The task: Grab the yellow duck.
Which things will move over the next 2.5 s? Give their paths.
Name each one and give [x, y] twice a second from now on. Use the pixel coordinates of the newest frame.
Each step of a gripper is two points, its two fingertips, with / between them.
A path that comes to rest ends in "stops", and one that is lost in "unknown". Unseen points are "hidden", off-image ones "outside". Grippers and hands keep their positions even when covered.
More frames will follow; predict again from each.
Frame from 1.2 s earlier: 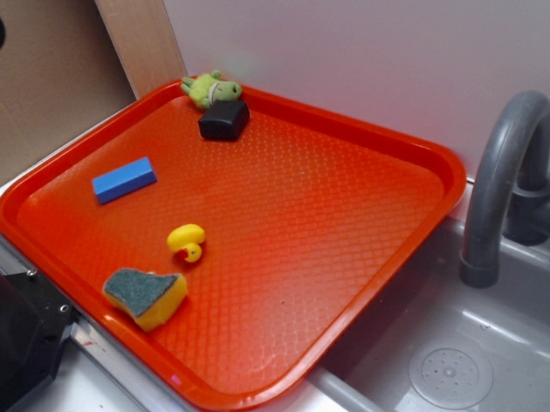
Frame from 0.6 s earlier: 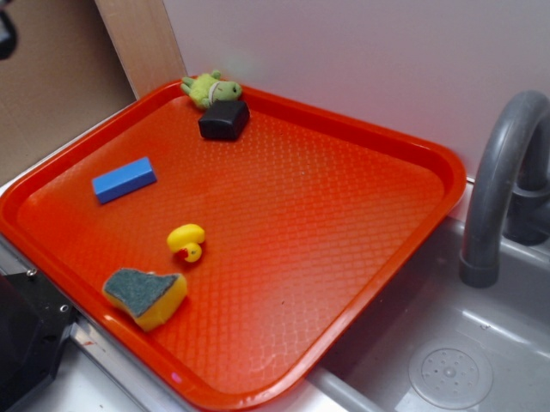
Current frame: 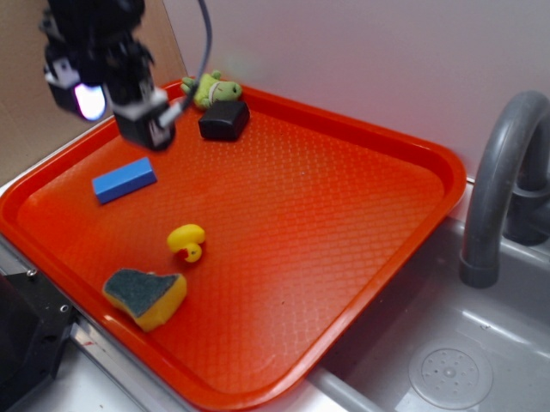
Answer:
yellow rubber duck: [187, 241] [187, 241] [187, 242] [183, 237] [165, 167] [110, 49]
robot's right gripper: [108, 121]/[157, 148] [151, 197]/[197, 234] [179, 226]/[223, 263] [191, 247]/[216, 270] [182, 175]/[206, 192] [130, 53]/[159, 57]

